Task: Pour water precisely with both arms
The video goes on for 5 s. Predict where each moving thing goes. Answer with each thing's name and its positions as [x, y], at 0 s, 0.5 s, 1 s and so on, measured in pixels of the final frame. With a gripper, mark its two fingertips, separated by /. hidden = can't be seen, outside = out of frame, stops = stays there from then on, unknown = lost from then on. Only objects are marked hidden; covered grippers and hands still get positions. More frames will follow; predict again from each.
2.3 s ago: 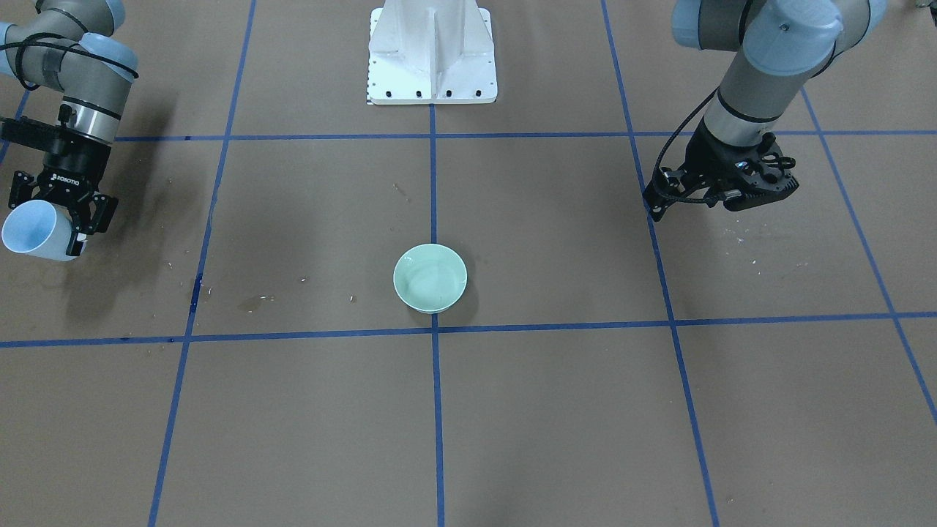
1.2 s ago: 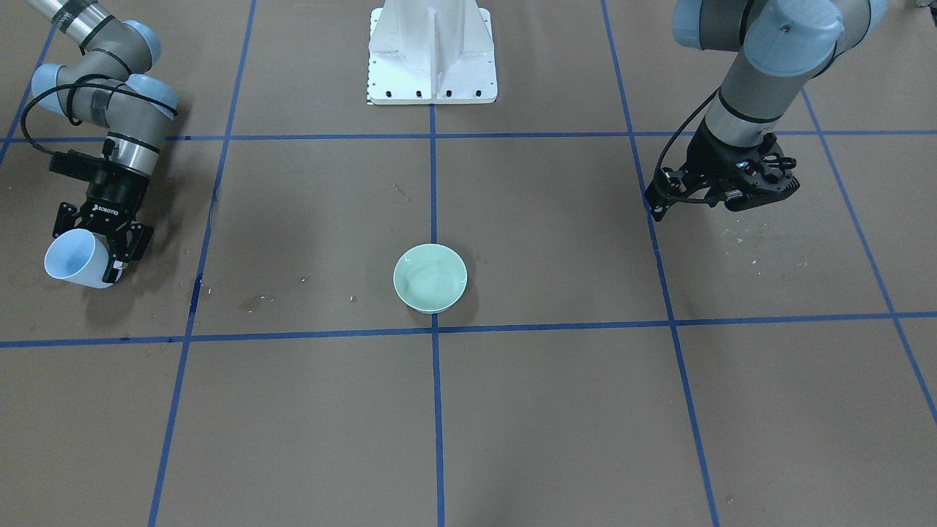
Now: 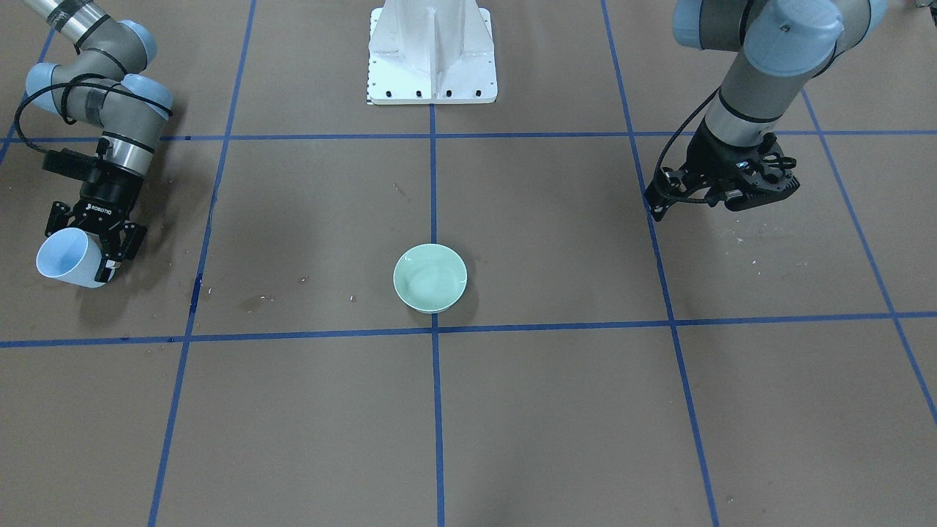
robot's right gripper: [99, 273]/[60, 262] [97, 273]/[58, 262] [98, 273]/[54, 261] [103, 272]/[51, 257] [98, 265]/[46, 250] [101, 255]/[48, 241] [106, 240]/[52, 228] [106, 228]/[51, 217] [77, 198]/[17, 187] [55, 180]/outside outside

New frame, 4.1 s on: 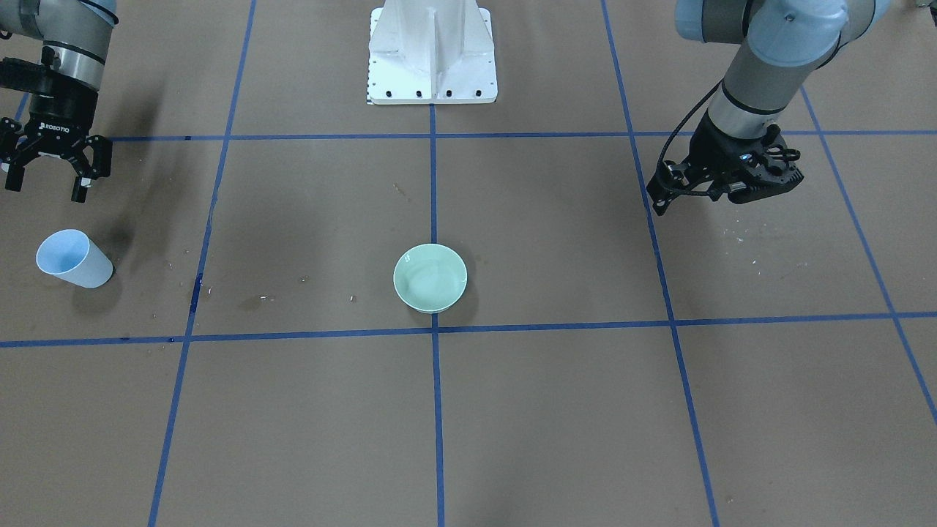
pale green bowl: [430, 278] [430, 278] [430, 278] [430, 278] [430, 278] [430, 278] [430, 278] [429, 275] [426, 268] [422, 262] [519, 255]
robot's left gripper: [709, 198]/[659, 210] [709, 196]/[659, 208] [693, 197]/[643, 207] [612, 201]/[561, 210] [550, 237]/[502, 242] [504, 261]/[457, 265] [486, 259]/[440, 263] [477, 266]/[439, 270] [465, 270]/[450, 272] [453, 260]/[452, 261] [505, 245]/[504, 245]
robot's right gripper: [75, 195]/[15, 184] [49, 179]/outside outside outside outside outside outside stops

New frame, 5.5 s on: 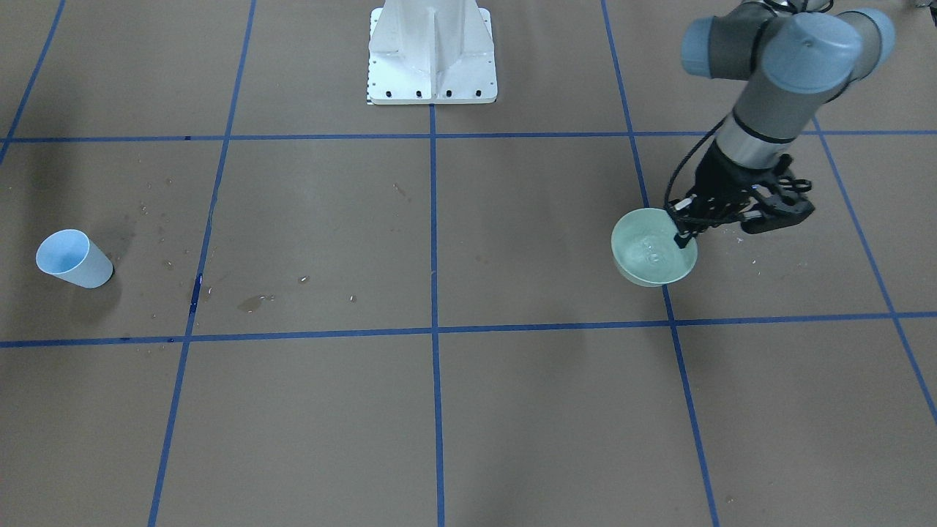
pale green bowl: [653, 247] [765, 266] [836, 274] [840, 265] [844, 255] [842, 248] [833, 246] [825, 245] [816, 245] stops
robot's left gripper: [677, 243]/[675, 244] [795, 266]/[794, 266] [873, 277]/[872, 277] [871, 265]/[870, 265] [867, 253]/[866, 253] [863, 247]/[862, 247] [850, 244]/[849, 245] [840, 243]/[836, 243] [859, 235]/[825, 236] [868, 241]/[827, 240] outside/[884, 241]

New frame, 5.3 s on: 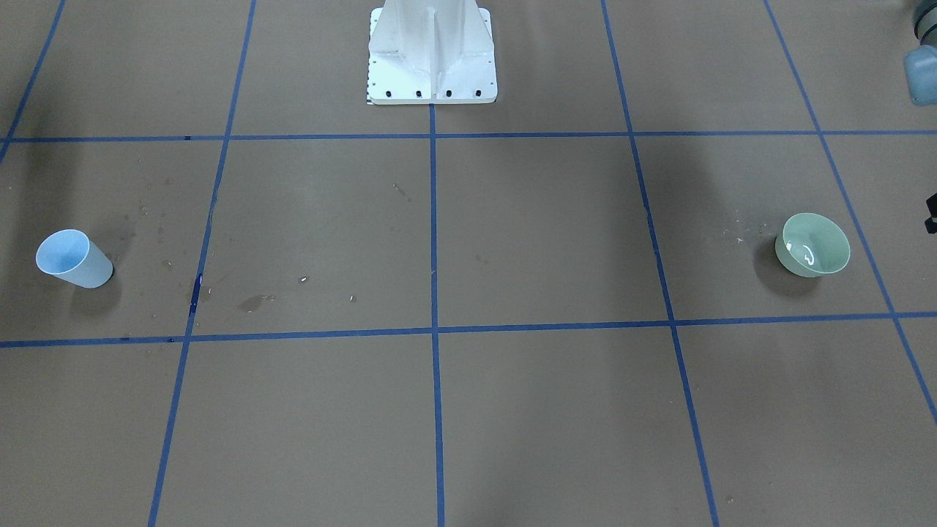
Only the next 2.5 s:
robot's left gripper: outside/[927, 229] outside outside stops

